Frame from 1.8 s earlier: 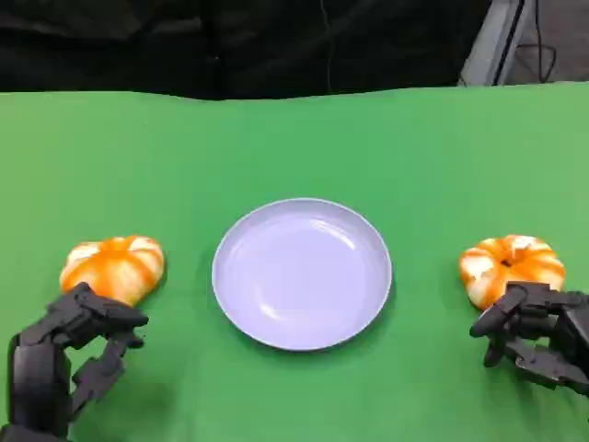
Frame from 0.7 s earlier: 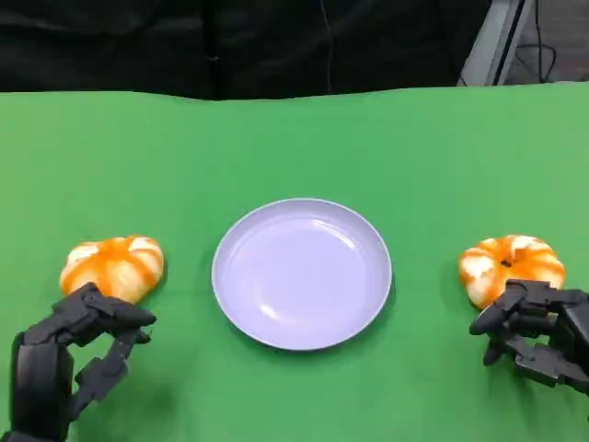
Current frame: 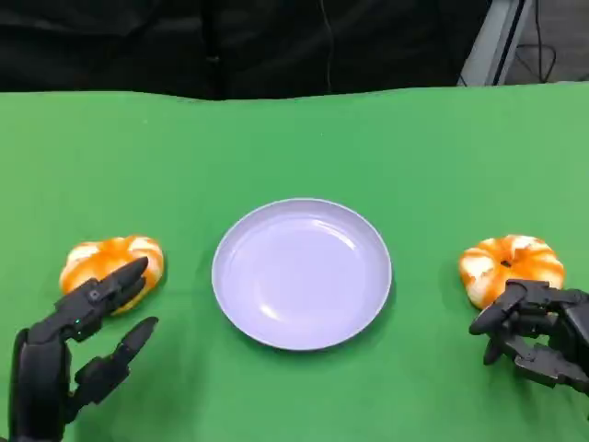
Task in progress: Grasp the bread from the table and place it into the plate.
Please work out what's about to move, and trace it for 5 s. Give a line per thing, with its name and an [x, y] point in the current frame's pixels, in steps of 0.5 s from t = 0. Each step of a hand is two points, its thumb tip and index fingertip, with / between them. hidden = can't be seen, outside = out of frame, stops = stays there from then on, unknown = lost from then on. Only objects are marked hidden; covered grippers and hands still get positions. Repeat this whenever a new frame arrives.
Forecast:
left robot hand: [155, 320]/[145, 260] [144, 326]/[123, 239] [133, 323]/[118, 235] [126, 320]/[114, 232] [132, 313]/[121, 228] [144, 312]/[134, 228] [157, 316]/[149, 234] [156, 317]/[149, 236] [152, 316]/[143, 236] [146, 310]/[137, 229] [141, 303]/[131, 221]

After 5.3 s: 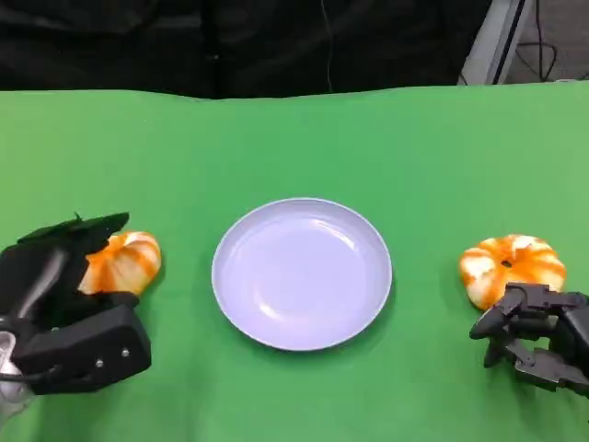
round striped bread roll: [111, 269] [111, 269] [112, 264] [114, 262] [113, 262] [110, 260] [107, 259] [108, 256] [126, 236] [158, 224] [199, 214]
left robot hand: [137, 299]/[127, 215] [122, 308]/[109, 228] [134, 300]/[123, 226] [144, 296]/[136, 231] [144, 292]/[134, 237] [140, 286]/[128, 242] [136, 280]/[122, 247] [137, 282]/[122, 246] [144, 272]/[141, 226] [170, 264]/[172, 214] [207, 256]/[214, 205]

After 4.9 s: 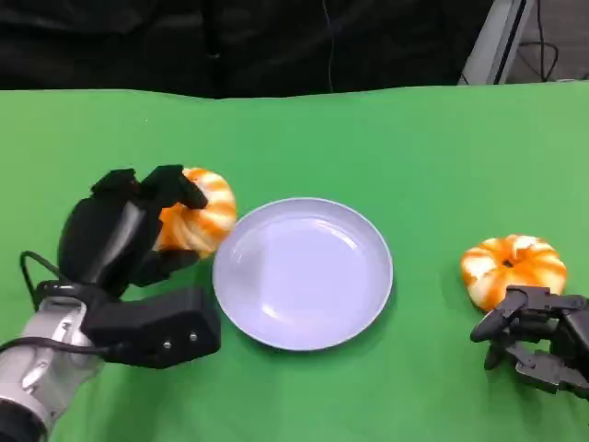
round striped bread roll: [189, 214] [240, 215] [271, 221] [295, 232] [308, 246] [307, 255] stops
left robot hand: [197, 255]/[203, 204] [245, 258]/[255, 207] [273, 264]/[285, 214] [296, 272]/[309, 224] [308, 282]/[322, 234] [305, 288]/[322, 244] [305, 289]/[324, 238] [305, 290]/[326, 232] [307, 287]/[323, 216] [305, 280]/[314, 194] [292, 281]/[297, 187]

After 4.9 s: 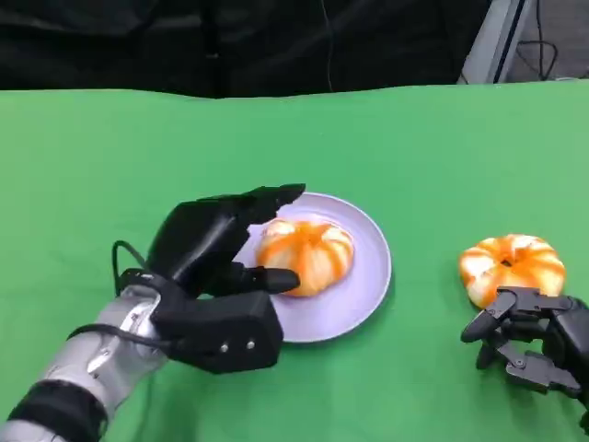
left robot hand: [297, 280]/[304, 187] [271, 287]/[269, 189] [234, 282]/[221, 184] [210, 291]/[193, 198] [185, 299]/[165, 212] [177, 305]/[156, 221] [170, 312]/[148, 233] [165, 318]/[148, 254] [163, 323]/[155, 277] [161, 328]/[160, 298] [158, 336]/[158, 305]

